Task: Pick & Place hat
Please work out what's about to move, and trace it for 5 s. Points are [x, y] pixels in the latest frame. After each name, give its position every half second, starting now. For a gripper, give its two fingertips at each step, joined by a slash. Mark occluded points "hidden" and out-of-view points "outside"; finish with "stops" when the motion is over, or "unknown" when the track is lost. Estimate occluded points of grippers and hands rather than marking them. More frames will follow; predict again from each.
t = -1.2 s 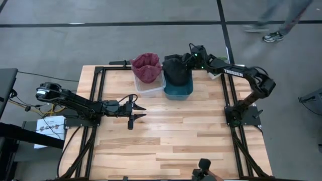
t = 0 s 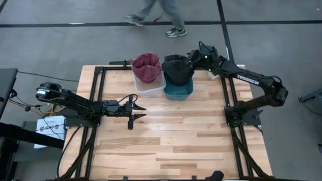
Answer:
robot's left gripper: [146, 110]/[146, 115] [146, 110]/[147, 114] [147, 110]/[147, 114] [146, 113]/[145, 117] [146, 113]/[145, 116] [131, 119]/[129, 124] [127, 116]/[125, 120] [130, 114]/[129, 118] stops
robot's right gripper: [183, 60]/[187, 55] [184, 71]/[185, 65] [183, 81]/[184, 75] [189, 94]/[190, 88] [199, 106]/[200, 100] [202, 112]/[202, 105] [203, 113]/[203, 107] stops

